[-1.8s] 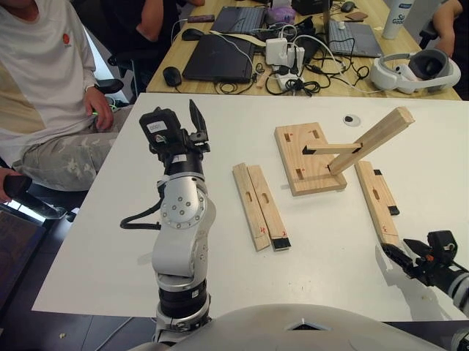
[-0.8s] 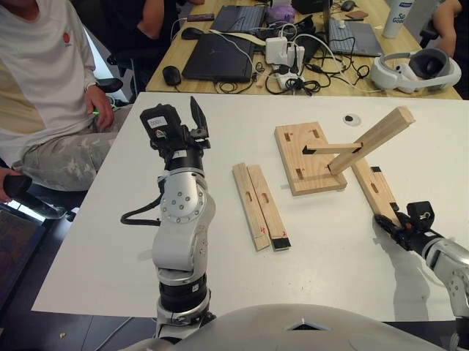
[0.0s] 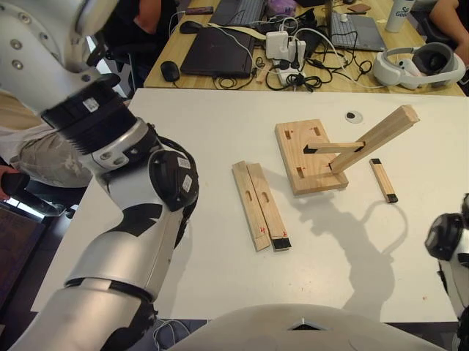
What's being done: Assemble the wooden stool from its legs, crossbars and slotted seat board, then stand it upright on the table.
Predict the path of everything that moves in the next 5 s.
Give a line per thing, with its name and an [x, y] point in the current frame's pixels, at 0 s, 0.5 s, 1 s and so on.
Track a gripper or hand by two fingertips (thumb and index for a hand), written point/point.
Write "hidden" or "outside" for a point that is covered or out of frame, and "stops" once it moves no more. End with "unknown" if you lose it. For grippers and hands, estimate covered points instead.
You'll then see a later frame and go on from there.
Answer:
wooden leg marked 3: hidden [328, 1] [310, 11] [291, 20] [285, 15] [189, 40] [222, 110] [206, 107] [234, 133] [251, 139] [257, 140]
left gripper: outside outside outside outside outside [73, 29]/[107, 16] [196, 89]/[218, 83] [181, 86]/[202, 80] [209, 112]/[227, 108] [225, 118]/[243, 114] [233, 119]/[250, 115]
right gripper: outside [315, 18]/[361, 4] [306, 46]/[350, 25] [297, 75]/[339, 47] [296, 75]/[338, 33] outside outside [359, 148]/[369, 146] [386, 130]/[396, 128] [390, 128]/[402, 125] [391, 127]/[403, 122]
hand of person in white on the right: outside outside outside [86, 110]/[95, 123] [89, 110]/[96, 123] outside [94, 97]/[99, 116] stops
hand of person in black: outside outside outside [192, 16]/[199, 27] [191, 18]/[199, 27] [193, 17]/[202, 26] [172, 6]/[176, 15] [167, 26]/[171, 37] [161, 15]/[166, 26] [161, 18]/[166, 29] [167, 10]/[172, 21]

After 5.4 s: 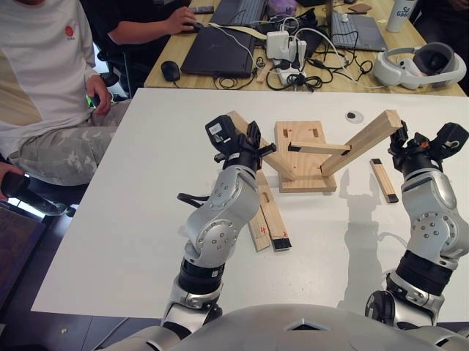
wooden seat board with attached leg and crossbar: [322, 151] [322, 152] [321, 152] [313, 153] [311, 153] [312, 153] [313, 152] [316, 150] [318, 149] stops
wooden leg marked 3: [260, 146] [257, 145] [263, 141] [268, 138] [269, 137] [269, 137] [269, 137] [274, 137] [277, 137] stops
left gripper: [237, 125]/[254, 121] [233, 125]/[250, 121] [244, 119]/[261, 116] [255, 115]/[271, 113] [248, 104]/[272, 102] [211, 81]/[241, 75] [168, 59]/[201, 46] [171, 59]/[205, 46] [172, 59]/[207, 47] [175, 57]/[210, 46] outside
right gripper: [391, 125]/[403, 121] [386, 117]/[394, 108] [414, 57]/[423, 46] [427, 10]/[437, 6] [421, 1]/[433, 0] [369, 54]/[388, 48] [303, 127]/[331, 114] [299, 139]/[324, 121] [302, 111]/[328, 102] [297, 119]/[323, 115] outside
hand of person in white on the left: [23, 173]/[7, 200] [23, 173]/[7, 200] [38, 180]/[28, 199] [26, 176]/[12, 195] stops
hand of person in white on the right: [91, 97]/[97, 114] [81, 106]/[89, 123] [75, 112]/[84, 127] [76, 113]/[85, 129] [78, 111]/[87, 126] [80, 110]/[88, 124] stops
hand of person in black: [189, 11]/[196, 21] [192, 15]/[200, 27] [192, 17]/[200, 28] [191, 17]/[199, 28] [191, 17]/[199, 28] [192, 17]/[200, 28] [193, 17]/[202, 29] [193, 17]/[202, 29] [193, 17]/[202, 29] [194, 17]/[202, 29] outside

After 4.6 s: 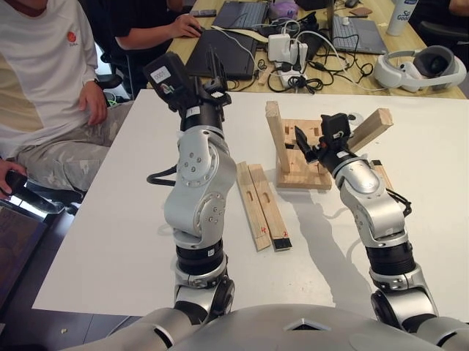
wooden seat board with attached leg and crossbar: [320, 148] [320, 148] [322, 149] [324, 150] [320, 149] [308, 144] [296, 139] [291, 137] [288, 140] [282, 145] [277, 150]
wooden leg marked 3: [278, 137] [278, 136] [281, 139] [284, 143] [285, 144] [283, 143] [281, 142] [280, 142] [269, 143] [251, 145] [234, 147]
wooden leg marked 4: [251, 206] [251, 206] [251, 206] [251, 206] [251, 206] [251, 206] [251, 206] [251, 206] [247, 209] [240, 213] [232, 217]
wooden leg with black tip: [269, 207] [269, 207] [269, 207] [269, 207] [269, 207] [269, 207] [269, 207] [269, 207] [265, 208] [258, 210] [251, 212]
left gripper: [176, 57]/[210, 45] outside outside outside [317, 72]/[343, 82] [306, 56]/[335, 65] [296, 39]/[327, 48] [228, 79]/[253, 76] [173, 114]/[190, 105] [150, 122]/[164, 116] [128, 130]/[137, 127]
right gripper: [295, 126]/[320, 121] outside outside outside [438, 93]/[460, 93] [415, 101]/[438, 102] [391, 108]/[416, 110] [357, 115]/[373, 110] [351, 118]/[361, 110] [369, 119]/[379, 114] [386, 121]/[397, 118]

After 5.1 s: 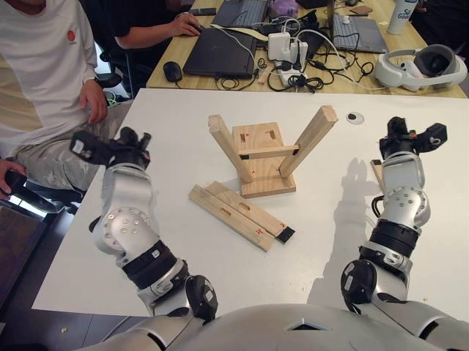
wooden seat board with attached leg and crossbar: [276, 151] [282, 151] [295, 161] [285, 165] [277, 168] [278, 165] [280, 160] [286, 139] [289, 140] [300, 146] [300, 146]
wooden leg marked 3: [230, 148] [240, 145] [260, 164] [280, 173] [296, 180] [293, 179] [300, 167] [330, 118] [331, 112] [330, 102] [330, 102]
wooden leg marked 4: [231, 218] [231, 218] [230, 219] [221, 236] [213, 249] stops
wooden leg with black tip: [250, 212] [250, 212] [253, 214] [250, 222] [248, 229] stops
left gripper: [123, 132]/[132, 129] [202, 117]/[214, 115] [200, 170]/[213, 165] [243, 162]/[256, 158] [264, 153]/[278, 150] [199, 146]/[215, 144] [185, 138]/[201, 135] [184, 134]/[200, 131] [187, 133]/[203, 130] [188, 142]/[202, 142] [219, 199]/[226, 206]
right gripper: [390, 121]/[401, 118] [342, 119]/[359, 110] [363, 109]/[370, 106] [327, 139]/[331, 130] [308, 159]/[310, 145] [355, 144]/[358, 129] [298, 218]/[300, 197] [313, 163]/[328, 152] [266, 174]/[276, 162] [305, 188]/[309, 171] [298, 167]/[308, 151]

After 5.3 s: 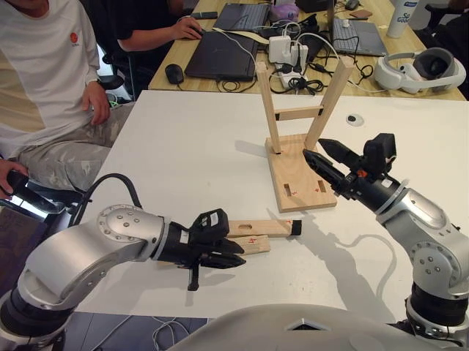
wooden leg marked 4: [213, 251] [213, 251] [213, 251] [213, 250] [209, 247] [206, 243] stops
wooden leg with black tip: [248, 229] [248, 225] [248, 225] [248, 225] [248, 224] [248, 222] [254, 207] [258, 197] stops
left gripper: [243, 251]/[246, 262] [196, 218]/[198, 235] [212, 220]/[213, 238] [224, 221]/[225, 241] [221, 222]/[222, 241] [218, 224]/[219, 241] [224, 190]/[227, 189] [229, 162]/[239, 157] [239, 150]/[259, 153] [247, 148]/[267, 151] [245, 140]/[263, 141]
right gripper: [303, 150]/[319, 139] [311, 136]/[327, 127] [320, 138]/[338, 131] [328, 139]/[347, 133] [328, 134]/[347, 128] [328, 130]/[347, 124] [328, 126]/[346, 118] [348, 153]/[368, 147] [390, 189]/[410, 186] [373, 189]/[393, 184] [376, 188]/[389, 184]
hand of person in white on the left: [28, 174]/[12, 192] [28, 174]/[12, 192] [27, 174]/[12, 192] [27, 174]/[12, 192] [27, 174]/[12, 192] [28, 174]/[12, 192] [27, 174]/[12, 192] [26, 174]/[9, 193] [15, 173]/[1, 183] [8, 170]/[0, 183] [16, 174]/[1, 184]

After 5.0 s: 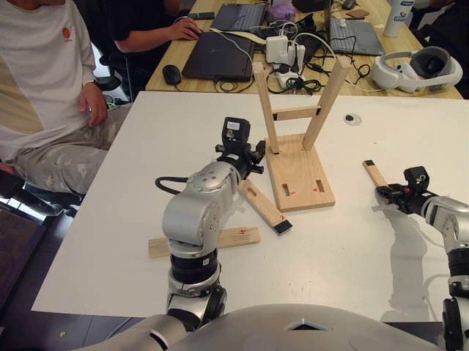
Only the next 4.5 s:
short wooden crossbar with black ends: [379, 181] [346, 146] [314, 111] [310, 113] [306, 115] [300, 114] [297, 111] [296, 114] [289, 110] [282, 102]
left gripper: [245, 140]/[263, 141] [258, 142]/[269, 144] [270, 144]/[276, 148] [283, 129]/[295, 135] [296, 114]/[315, 122] [295, 102]/[317, 112] [283, 97]/[305, 104] [285, 95]/[303, 97] [279, 89]/[294, 89] [268, 83]/[282, 82]
right gripper: [376, 188]/[389, 184] [344, 160]/[358, 154] [313, 132]/[327, 124] [304, 133]/[319, 127] [295, 135]/[311, 130] [291, 137]/[306, 130] [293, 133]/[307, 124] [290, 135]/[305, 127] [289, 142]/[304, 129] [292, 148]/[306, 128]
hand of person in white on the left: [16, 174]/[1, 184] [11, 171]/[1, 182] [6, 168]/[0, 181] outside outside outside [11, 168]/[3, 193] [11, 169]/[4, 196] [14, 170]/[3, 197] [17, 172]/[2, 197]

